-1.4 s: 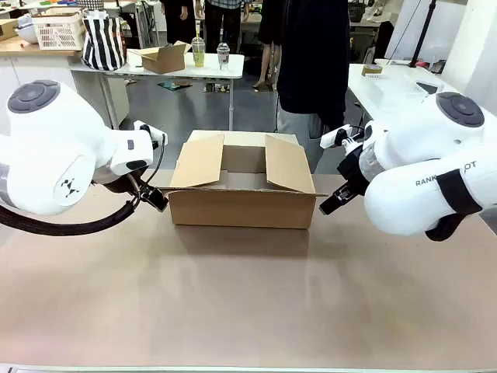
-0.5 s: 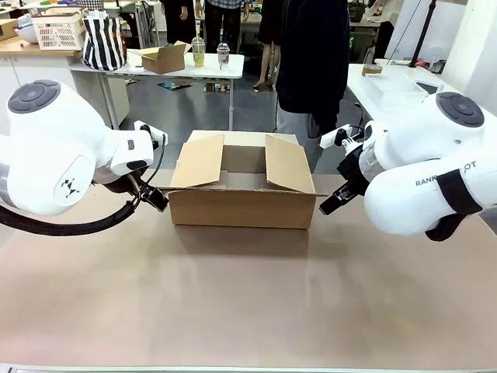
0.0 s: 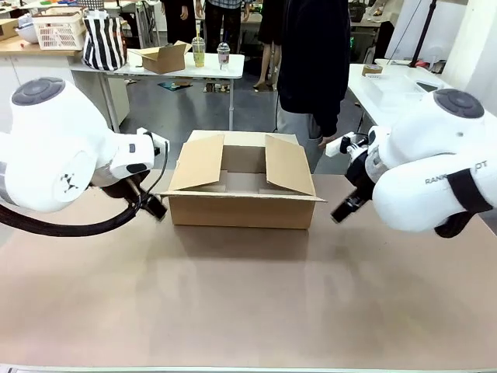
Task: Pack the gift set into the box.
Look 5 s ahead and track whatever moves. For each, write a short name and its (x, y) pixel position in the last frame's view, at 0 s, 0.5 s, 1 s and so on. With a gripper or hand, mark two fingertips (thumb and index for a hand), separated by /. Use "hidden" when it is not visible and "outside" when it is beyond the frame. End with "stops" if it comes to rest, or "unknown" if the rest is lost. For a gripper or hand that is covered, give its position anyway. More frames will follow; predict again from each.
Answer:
gray zippered pouch with white lettering: hidden hidden hidden hidden (427, 127) (427, 127) (427, 127) (436, 89) (398, 80) (391, 86) (391, 86)
hand on the left: (334, 144)/(329, 149) (334, 143)/(329, 149) (335, 143)/(329, 148) (335, 140)/(330, 146) (337, 136)/(332, 142) (385, 113)/(389, 113) (426, 128)/(435, 123) (435, 87)/(440, 82) (399, 82)/(404, 80) (381, 98)/(385, 100) (342, 127)/(341, 130)
robot's left gripper: (159, 222)/(133, 205) (114, 172)/(88, 151) (111, 141)/(80, 127) (78, 102)/(84, 113) (6, 97)/(37, 123) (19, 97)/(48, 122) (34, 100)/(52, 123) (160, 87)/(134, 98) (229, 112)/(194, 113) (245, 129)/(211, 128) (249, 134)/(213, 135)
robot's right gripper: (364, 204)/(340, 222) (409, 159)/(379, 175) (403, 164)/(373, 178) (390, 150)/(378, 128) (430, 121)/(449, 70) (421, 130)/(430, 84) (425, 128)/(435, 81) stops

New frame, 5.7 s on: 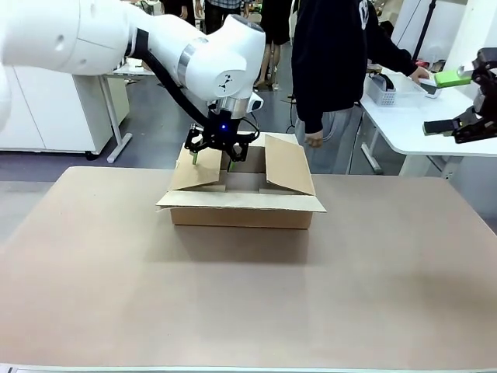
small white rectangular device: (429, 89) (415, 78) (401, 80) (398, 85) (400, 89) hidden hidden (400, 89) hidden (400, 89) hidden
hand on the left: (322, 141)/(318, 147) (334, 141)/(329, 147) (334, 143)/(329, 149) (350, 138)/(346, 144) (392, 124)/(393, 129) (436, 116)/(445, 116) (432, 101)/(437, 99) (416, 84)/(422, 83) (414, 92)/(419, 92) outside (453, 125)/(462, 128)
hand on the right: (419, 84)/(431, 79) (408, 76)/(421, 70) (392, 75)/(406, 72) (384, 71)/(396, 71) (376, 61)/(383, 58) outside outside outside outside outside outside
robot's left gripper: (229, 171)/(196, 163) (216, 165)/(185, 151) (205, 153)/(174, 139) (184, 140)/(149, 129) (160, 142)/(122, 140) (159, 158)/(126, 164) (158, 157)/(128, 167) stops
robot's right gripper: (424, 129)/(434, 82) (424, 129)/(434, 82) (424, 129)/(434, 82) (424, 129)/(434, 82) (424, 129)/(434, 83) (424, 129)/(434, 83) (424, 129)/(435, 83) (424, 129)/(435, 83) (424, 129)/(435, 83) (388, 122)/(364, 104) (328, 141)/(295, 145)

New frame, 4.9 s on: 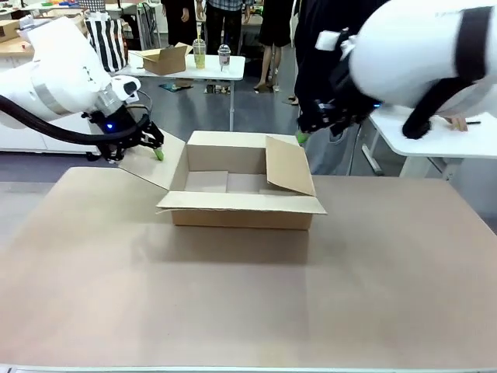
white plastic basket: hidden hidden (394, 90) hidden hidden (394, 90) (394, 90) hidden hidden hidden (333, 99)
small white rectangular device: hidden hidden hidden hidden hidden hidden (400, 89) hidden hidden hidden (341, 98)
pen with yellow cap: (464, 124) (453, 120) hidden hidden hidden (405, 99) (405, 99) hidden hidden hidden (333, 112)
hand on the left: (456, 126)/(465, 130) (443, 122)/(450, 122) outside outside (352, 134)/(349, 141) (330, 137)/(326, 145) outside outside outside outside (303, 91)/(301, 105)
robot's right gripper: (330, 135)/(297, 140) (332, 142)/(299, 144) (299, 146)/(265, 136) (289, 152)/(255, 157) (288, 165)/(257, 175) (316, 144)/(283, 152) (353, 133)/(317, 138) (349, 136)/(313, 141) (377, 147)/(339, 146) (378, 169)/(343, 161) (382, 164)/(346, 157)

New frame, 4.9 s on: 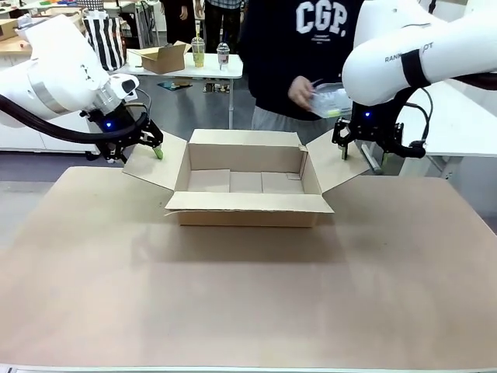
white plastic basket: (342, 99) (295, 99) (280, 93) (269, 104) (255, 147) (247, 177) stops
gray zippered pouch with white lettering: (337, 96) (289, 95) (276, 89) (267, 94) (255, 141) (248, 172) stops
small white rectangular device: (349, 98) (305, 99) (290, 93) (283, 104) (271, 152) (263, 184) stops
pen with yellow cap: (345, 112) (283, 114) (263, 107) (252, 120) (237, 172) hidden hidden hidden hidden hidden hidden
thin black pen: hidden hidden (270, 110) (261, 123) hidden hidden hidden hidden hidden hidden hidden
hand on the left: (315, 92)/(312, 105) (257, 89)/(256, 103) (239, 80)/(235, 94) (224, 88)/(218, 102) (205, 137)/(199, 146) (198, 169)/(191, 177) (233, 110)/(214, 122) outside outside outside outside
hand on the right: outside (326, 89)/(332, 94) (316, 85)/(323, 91) (314, 92)/(321, 101) (303, 137)/(312, 144) (291, 162)/(302, 176) (291, 110)/(294, 121) outside outside outside outside

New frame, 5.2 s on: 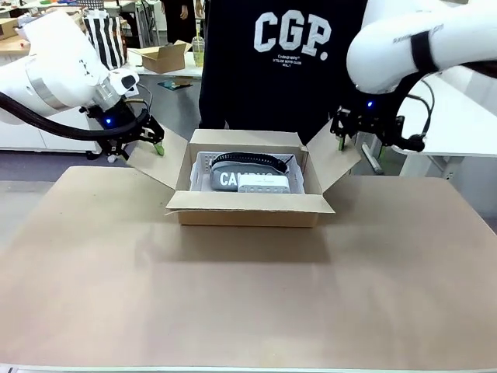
brown cardboard box: (246, 180) (246, 180) (246, 180) (246, 181) (247, 182) (247, 184) (247, 185) (247, 185) (250, 188) (256, 194) (252, 221)
hand on the left: outside outside outside (173, 130)/(162, 141) (185, 142)/(166, 155) (198, 153)/(170, 170) (196, 156)/(182, 171) (200, 158)/(203, 173) (229, 160)/(217, 182) (235, 139)/(227, 148) (223, 157)/(225, 169)
hand on the right: outside outside outside (324, 140)/(332, 153) (297, 142)/(304, 153) (270, 143)/(277, 154) (256, 144)/(262, 154) (254, 147)/(261, 155) (251, 146)/(265, 155) (262, 138)/(280, 152) (267, 156)/(270, 170)
robot's left gripper: (161, 151)/(130, 160) (131, 90)/(115, 110) (62, 104)/(63, 132) (82, 97)/(79, 123) stops
robot's right gripper: (378, 154)/(342, 144) (427, 136)/(399, 98) (493, 162)/(491, 110) (475, 154)/(465, 103) (479, 155)/(470, 103) stops

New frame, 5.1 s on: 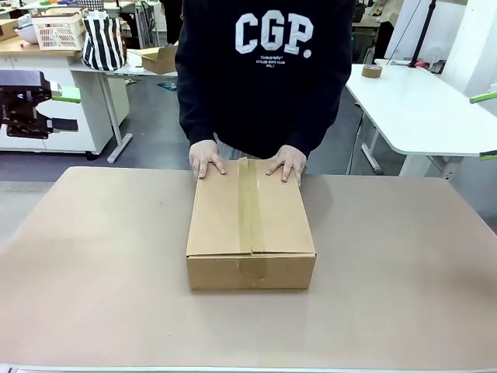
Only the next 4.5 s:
robot's left gripper: (79, 97)/(76, 123) (79, 97)/(76, 123) (143, 88)/(137, 101) (194, 113)/(186, 109) (224, 167)/(222, 145) (220, 179)/(219, 161) (225, 202)/(230, 180) (222, 215)/(230, 189) (217, 227)/(225, 201) (219, 224)/(224, 198)
robot's right gripper: (479, 155)/(470, 103) (479, 155)/(470, 103) (397, 111)/(388, 66) (334, 140)/(322, 110) (296, 144)/(283, 142) (273, 181)/(263, 197) (259, 186)/(262, 205) (271, 205)/(282, 227) (275, 197)/(279, 219) (276, 197)/(279, 219)

